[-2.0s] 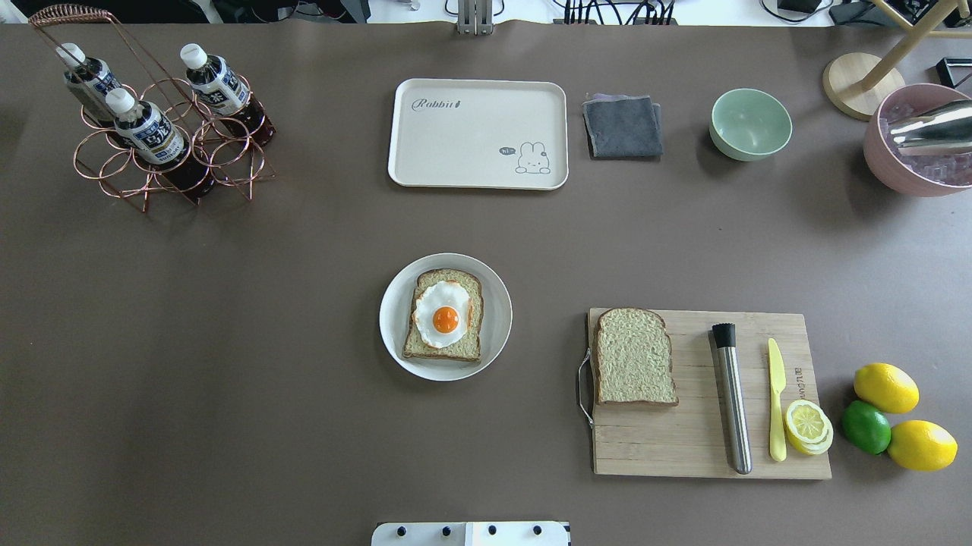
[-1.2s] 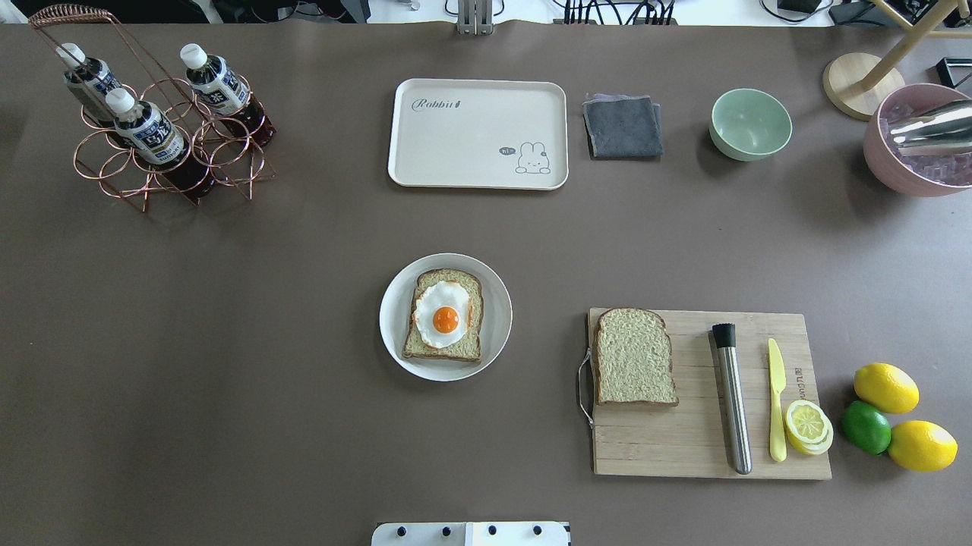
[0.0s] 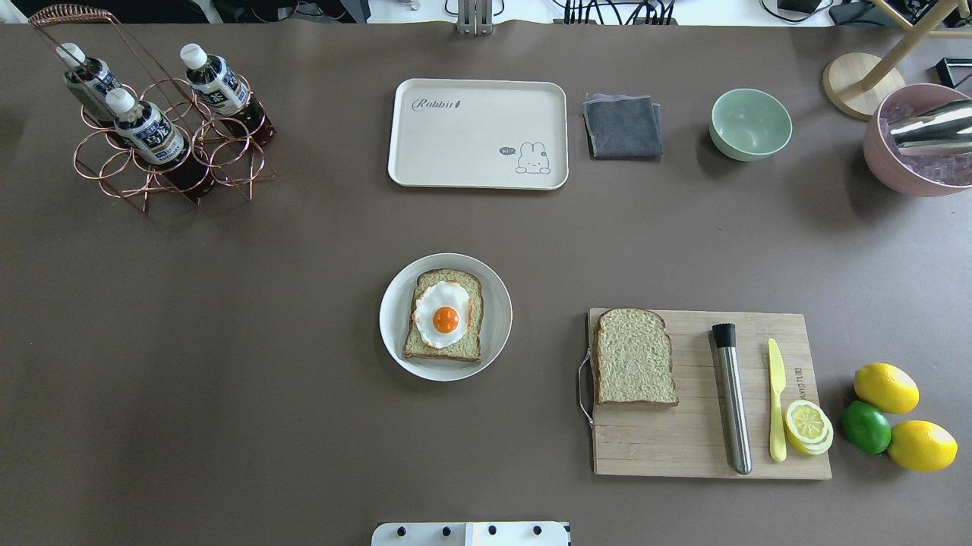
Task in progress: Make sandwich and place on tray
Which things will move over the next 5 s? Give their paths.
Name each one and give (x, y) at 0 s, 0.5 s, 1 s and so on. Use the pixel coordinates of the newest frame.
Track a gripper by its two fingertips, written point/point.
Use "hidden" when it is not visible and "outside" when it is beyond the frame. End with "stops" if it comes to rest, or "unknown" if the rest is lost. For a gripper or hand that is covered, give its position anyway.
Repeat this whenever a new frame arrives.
robot's right gripper: outside outside (939, 197)/outside (794, 208)/(852, 209) (675, 272)/(734, 280) (640, 308)/(696, 317) (641, 334)/(685, 340) (644, 344)/(685, 350) (650, 349)/(676, 354) (656, 350)/(667, 353) (653, 350)/(668, 353)

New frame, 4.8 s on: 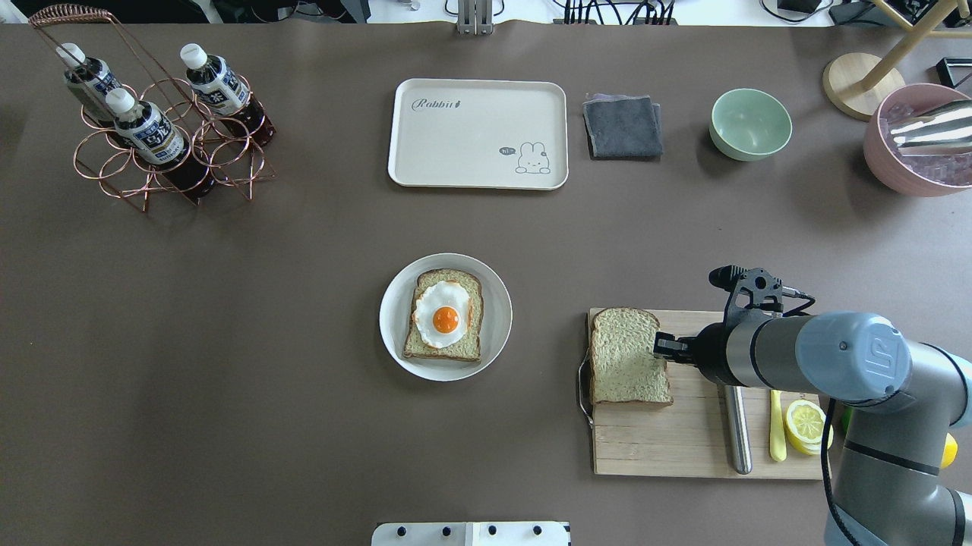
plain bread slice: (630, 356) (630, 356) (627, 356) (620, 356) (600, 350) (556, 325) (509, 302) (442, 296) (432, 299) stops
robot's right gripper: (657, 351)/(665, 353) (650, 350)/(671, 355) (648, 351)/(666, 356) (652, 352)/(653, 352) (636, 344)/(637, 344) (600, 317)/(601, 318) (542, 291)/(543, 291) (475, 285)/(476, 285) (461, 288)/(462, 288) (454, 287)/(455, 288) (454, 296)/(455, 296)

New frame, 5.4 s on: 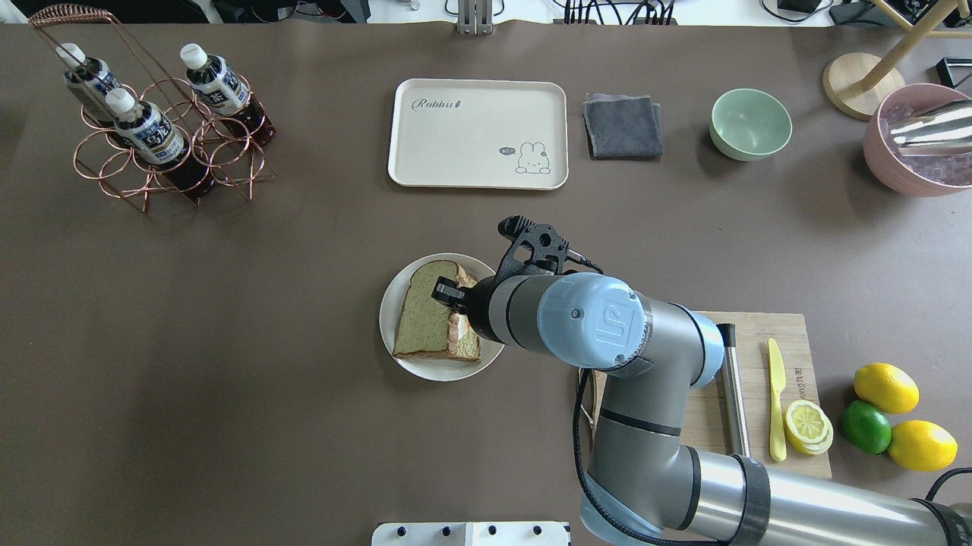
robot's left gripper: outside outside outside outside outside outside outside outside outside outside (51, 265)/(103, 251)
robot's right gripper: (453, 302)/(454, 302) (462, 307)/(463, 307) (467, 304)/(468, 304) (474, 299)/(475, 299) (477, 307)/(478, 307) (468, 309)/(491, 317) (455, 291)/(508, 307) (499, 246)/(552, 266) (598, 209)/(654, 219) (761, 208)/(819, 203) (930, 217)/outside

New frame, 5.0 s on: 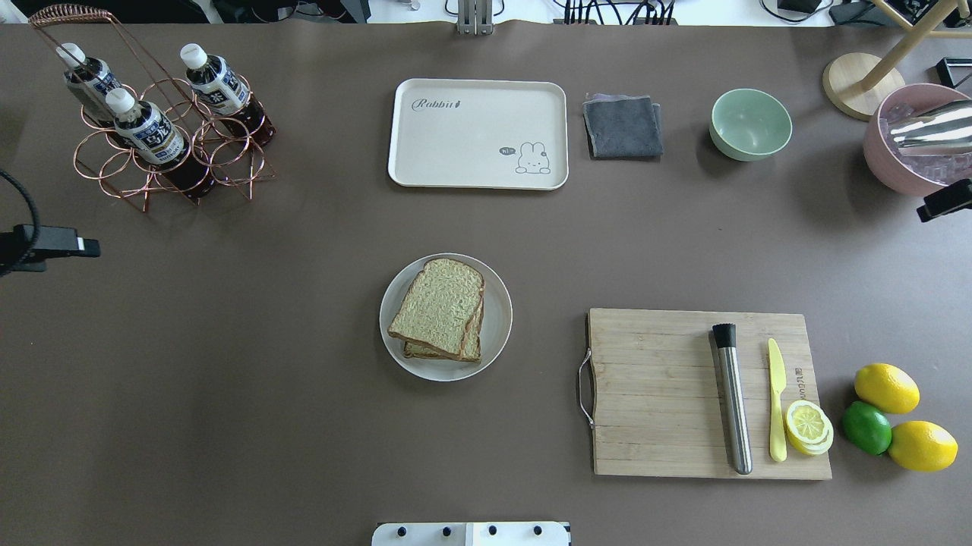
plain bread slice: (437, 306) (437, 306) (437, 306) (437, 306) (438, 306) (441, 306) (445, 305) (446, 282) (445, 244) (461, 179) (477, 116)
round white plate: (445, 317) (445, 317) (445, 317) (445, 317) (445, 317) (446, 317) (448, 315) (450, 292) (451, 255) (466, 191) (481, 130)
bread slice with fried egg: (443, 315) (443, 315) (443, 315) (443, 315) (443, 315) (444, 315) (447, 314) (449, 292) (450, 255) (466, 192) (483, 131)
robot's left gripper: (38, 263)/(91, 249) (215, 281)/(268, 265) (313, 320)/(367, 309) (342, 329)/(385, 322) (364, 322)/(391, 317) (376, 319)/(394, 316) (387, 317)/(388, 317) (391, 306)/(393, 305) (388, 262)/(389, 262) (389, 194)/(391, 193) (421, 140)/(422, 139)
robot's right gripper: (917, 217)/outside outside outside outside outside outside outside outside outside outside outside

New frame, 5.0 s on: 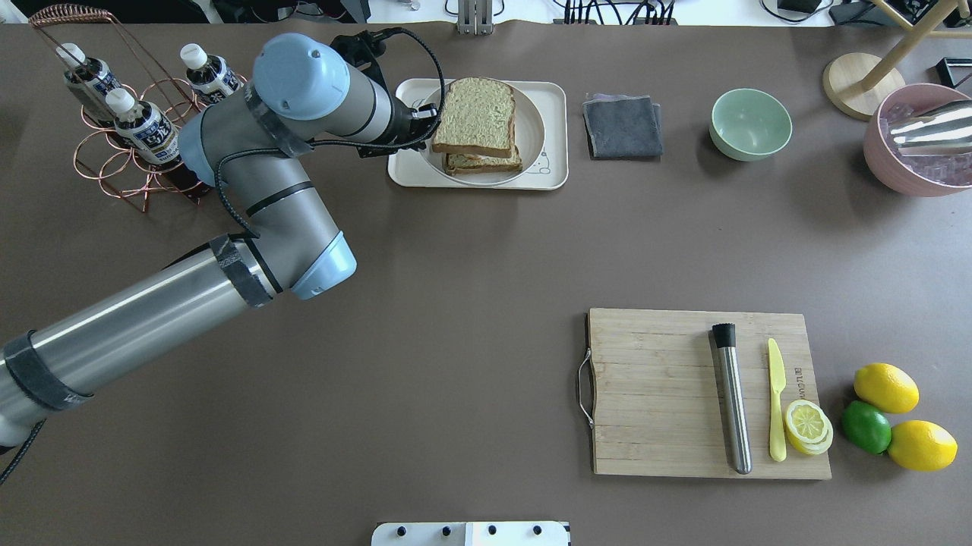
plain bread slice: (475, 118) (487, 97) (479, 98) (481, 105) stops
round white plate: (480, 132) (490, 111) (482, 112) (483, 123) stops
bread slice with fried egg: (481, 133) (492, 112) (483, 113) (485, 121) stops
robot's left gripper: (419, 143)/(420, 143) (435, 118)/(436, 117) (425, 122)/(427, 121) (428, 125)/(434, 122) (387, 129)/(428, 116) (292, 173)/(349, 156) (100, 217)/(171, 218) outside outside outside outside

